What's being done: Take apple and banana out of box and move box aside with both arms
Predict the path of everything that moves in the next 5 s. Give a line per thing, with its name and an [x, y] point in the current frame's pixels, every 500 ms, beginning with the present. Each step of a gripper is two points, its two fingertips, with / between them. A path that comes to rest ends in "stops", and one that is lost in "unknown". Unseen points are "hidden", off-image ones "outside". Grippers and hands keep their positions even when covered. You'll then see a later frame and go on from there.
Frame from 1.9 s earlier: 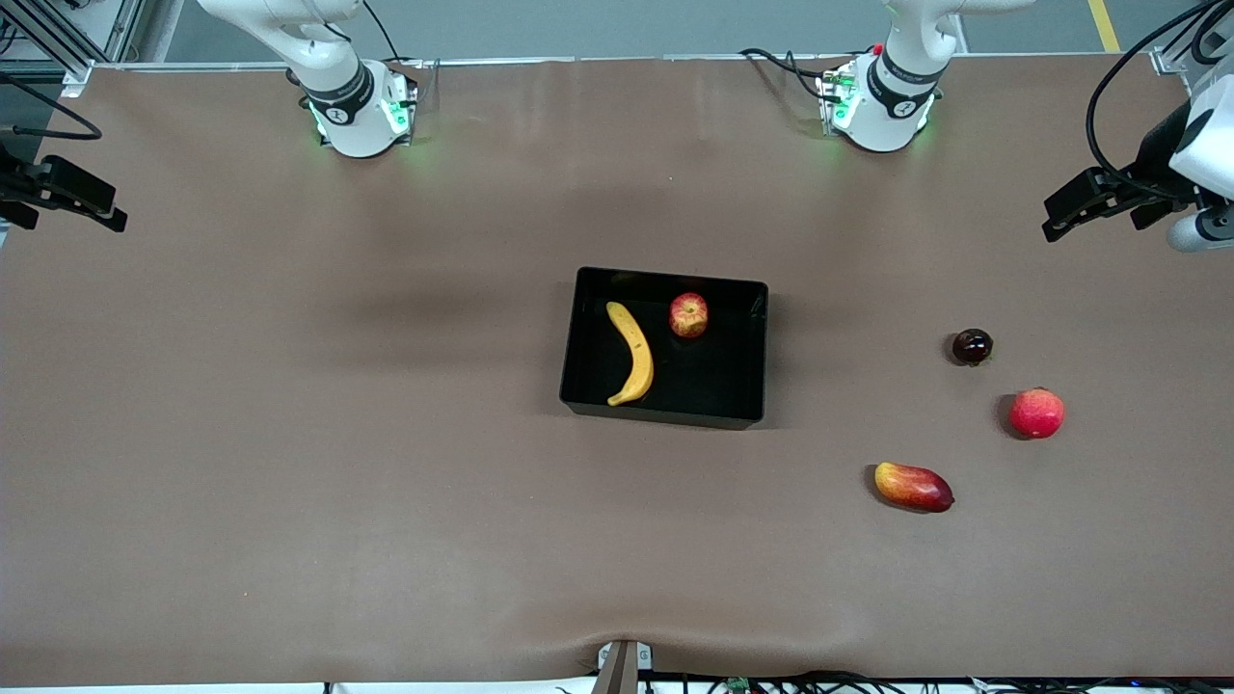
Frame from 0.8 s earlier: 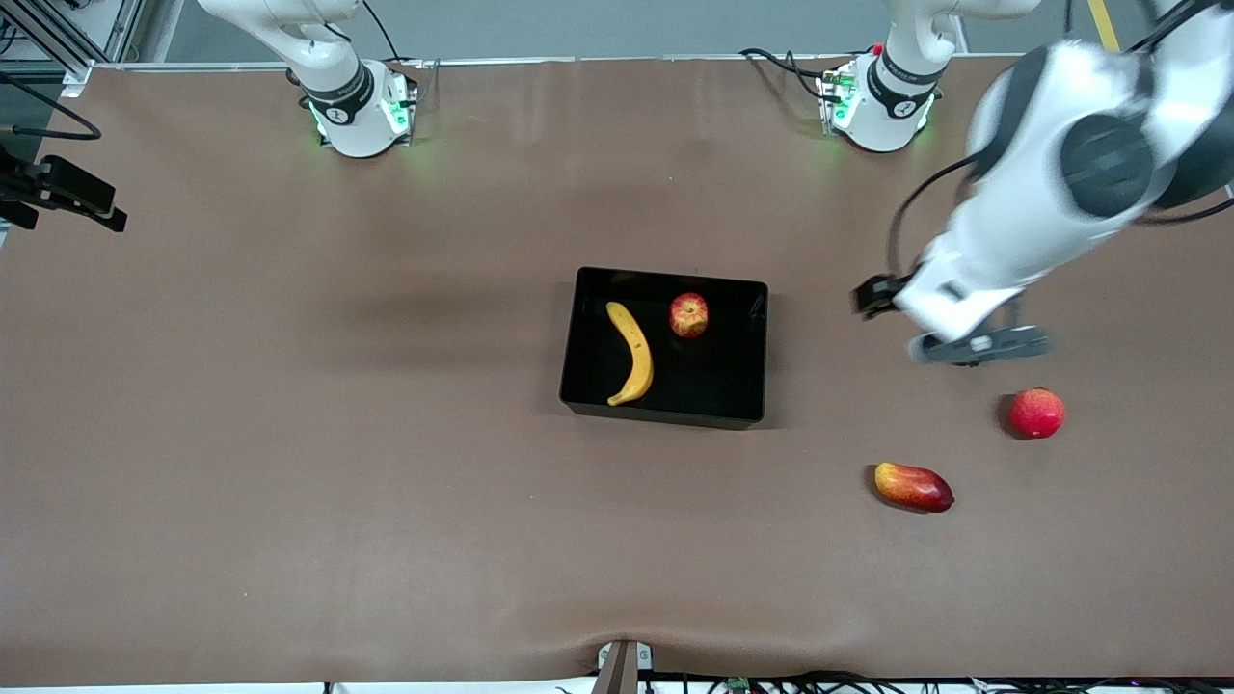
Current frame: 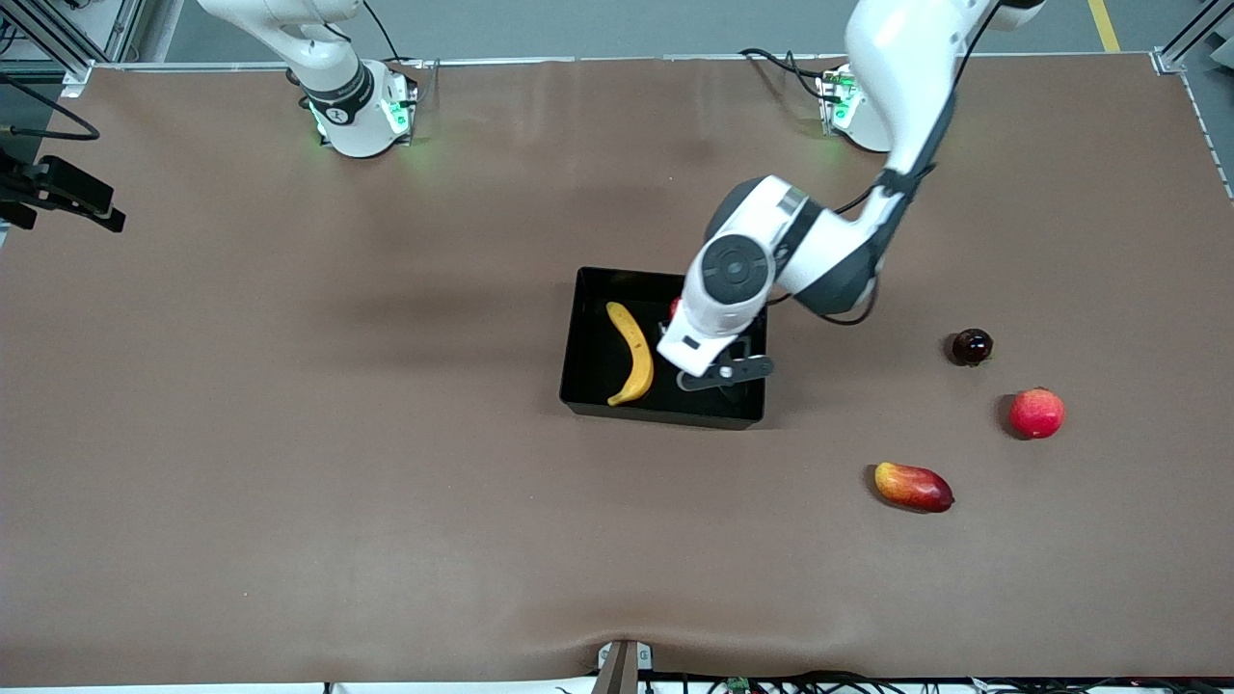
red-yellow apple: [688, 314] hidden hidden [719, 368] [819, 399] [958, 429] [1001, 422] [996, 415] [981, 413] stops
robot's left gripper: [674, 341]/[728, 331] [669, 327]/[718, 319] [670, 317]/[704, 313] [668, 345]/[707, 340] [804, 409]/[848, 403] [960, 437]/[1002, 429] [984, 427]/[1021, 416] [980, 420]/[1015, 410] [961, 422]/[1008, 414] [953, 409]/[1015, 405] [804, 346]/[866, 349]

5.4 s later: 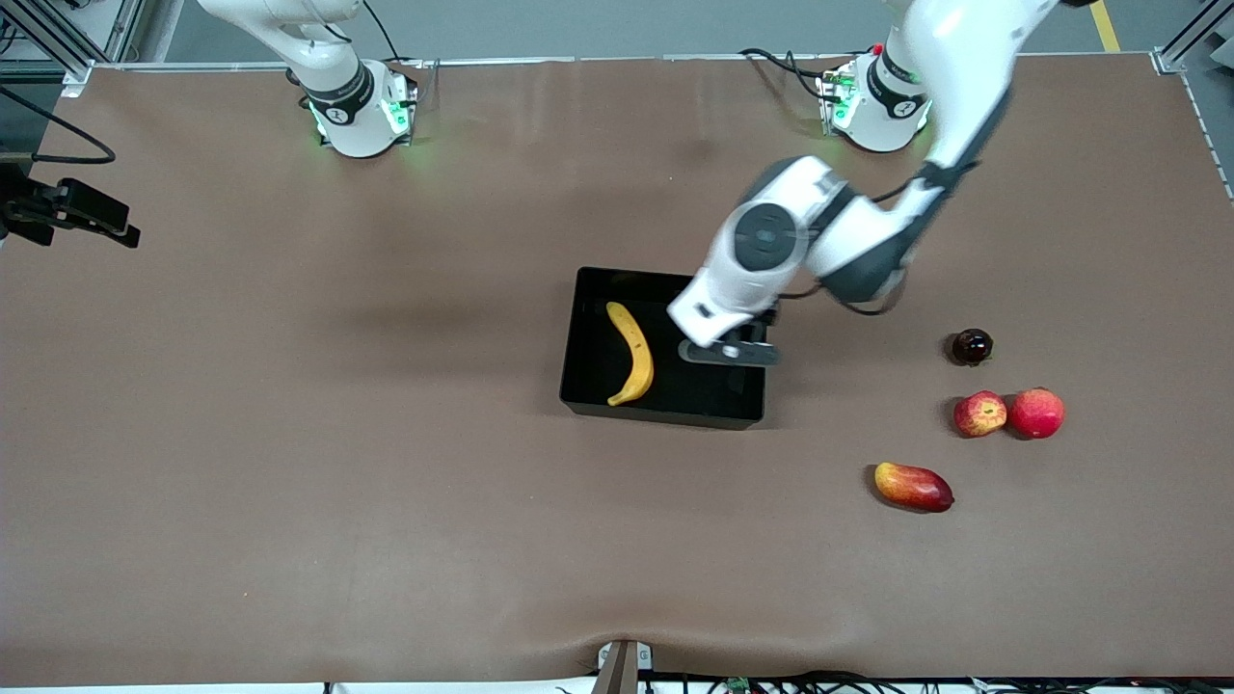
yellow banana: [634, 353] [634, 353] [630, 355] [615, 356] [595, 343] [614, 338] [767, 398] [858, 393] [925, 379] [911, 361] [902, 366]
black box: [665, 347] [665, 347] [664, 348] [659, 348] [652, 347] [652, 347] [652, 347] [652, 347] [652, 347] [651, 345] [628, 341]
robot's left gripper: [690, 320]/[746, 324] [614, 317]/[663, 324] [592, 335]/[641, 343] [599, 348]/[632, 351] [595, 340]/[613, 341] [612, 329]/[632, 329] [754, 378]/[777, 375] [899, 411]/[920, 404] [920, 372]/[939, 365] [908, 356]/[927, 352] [897, 370]/[928, 366]
robot's right gripper: [53, 238]/[134, 240] [53, 238]/[133, 240] [63, 242]/[142, 244] [80, 254]/[156, 255] [126, 258]/[200, 252] [214, 278]/[276, 267] [338, 321]/[400, 315] [449, 352]/[506, 350] [537, 332]/[589, 335] [553, 339]/[575, 341] [542, 338]/[545, 339]

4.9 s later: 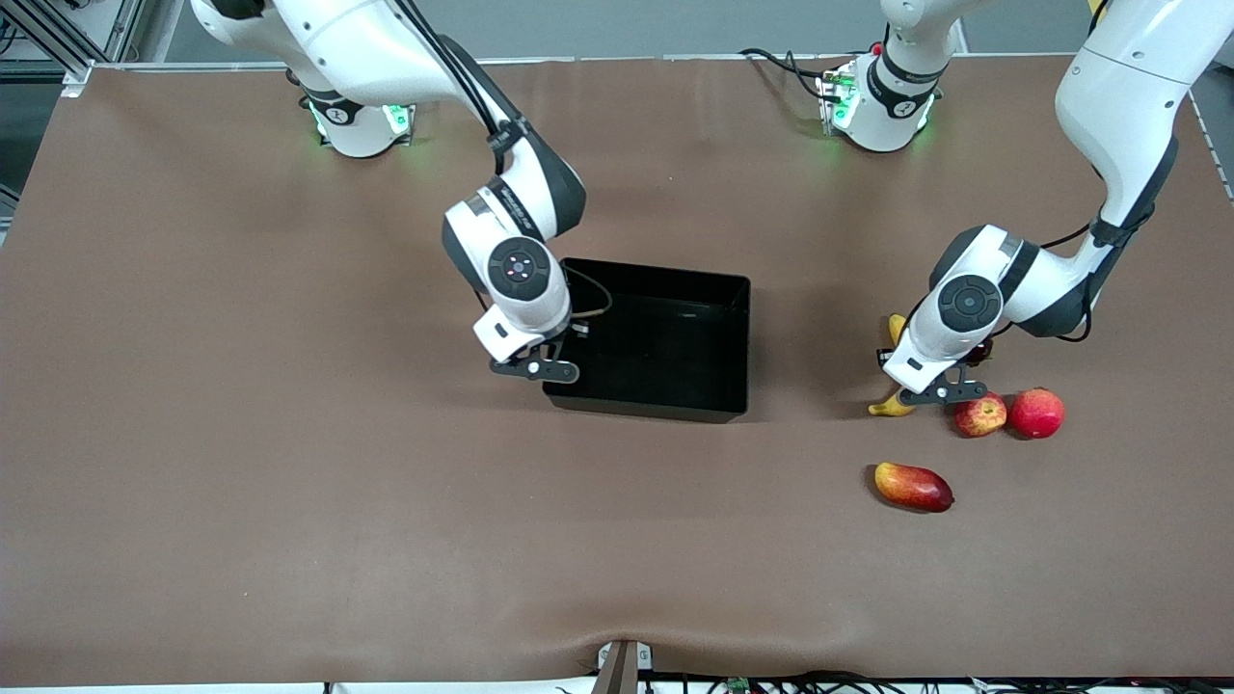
black box: [648, 339] [516, 352] [383, 364] [282, 375] stops
robot's left gripper: [899, 367]/[924, 365] [903, 393]/[961, 387] [936, 347]/[1006, 332] [993, 304]/[1072, 286] [1011, 283]/[1096, 267] [1049, 266]/[1134, 249] [1046, 240]/[1129, 224] [1032, 239]/[1113, 224] [1012, 238]/[1094, 227] [1011, 240]/[1093, 229] [990, 245]/[1071, 235]
robot's right gripper: [550, 339]/[553, 339] [437, 346]/[440, 346] [276, 362]/[280, 362] [179, 378]/[182, 378] [180, 379]/[183, 379] [182, 376]/[186, 377] [134, 402]/[175, 401] [107, 415]/[171, 405] [88, 321]/[164, 312] [51, 220]/[134, 213] [50, 227]/[137, 223]

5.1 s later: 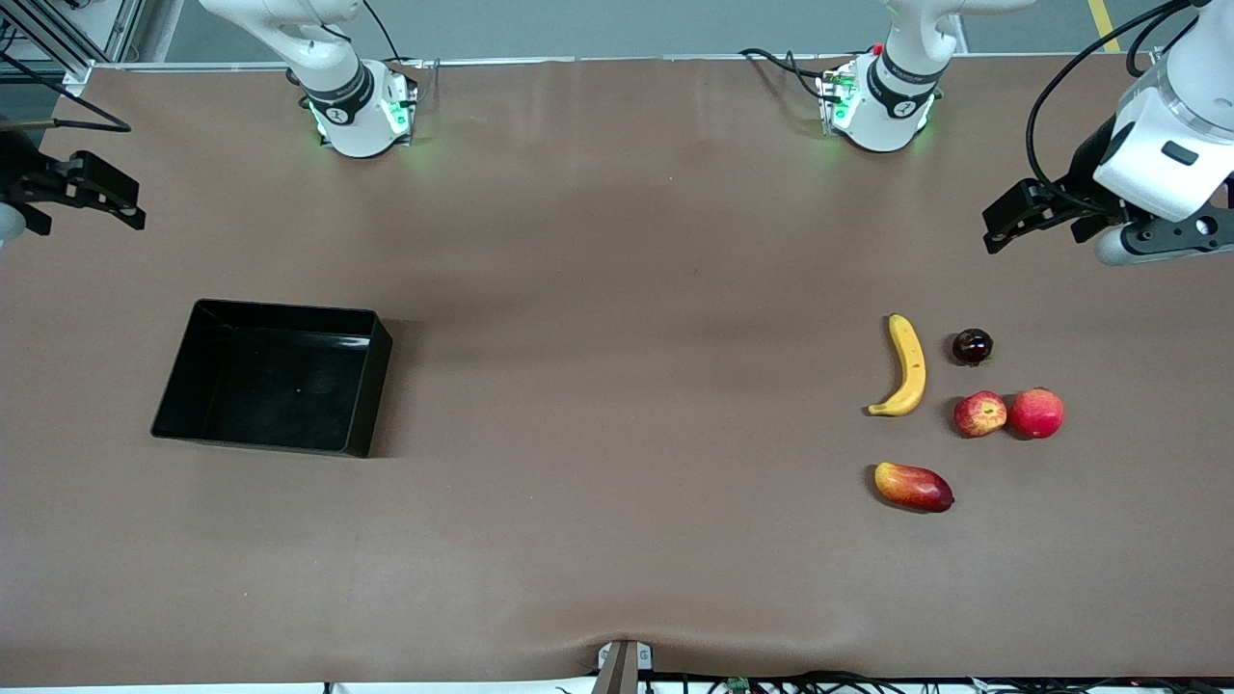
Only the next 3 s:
robot's left gripper: [991, 247]/[1071, 237] [1005, 231]/[1087, 220] [1028, 235]/[1110, 223] [1005, 306]/[1081, 294] [993, 392]/[1057, 377] [991, 401]/[1055, 387] [995, 407]/[1058, 392]

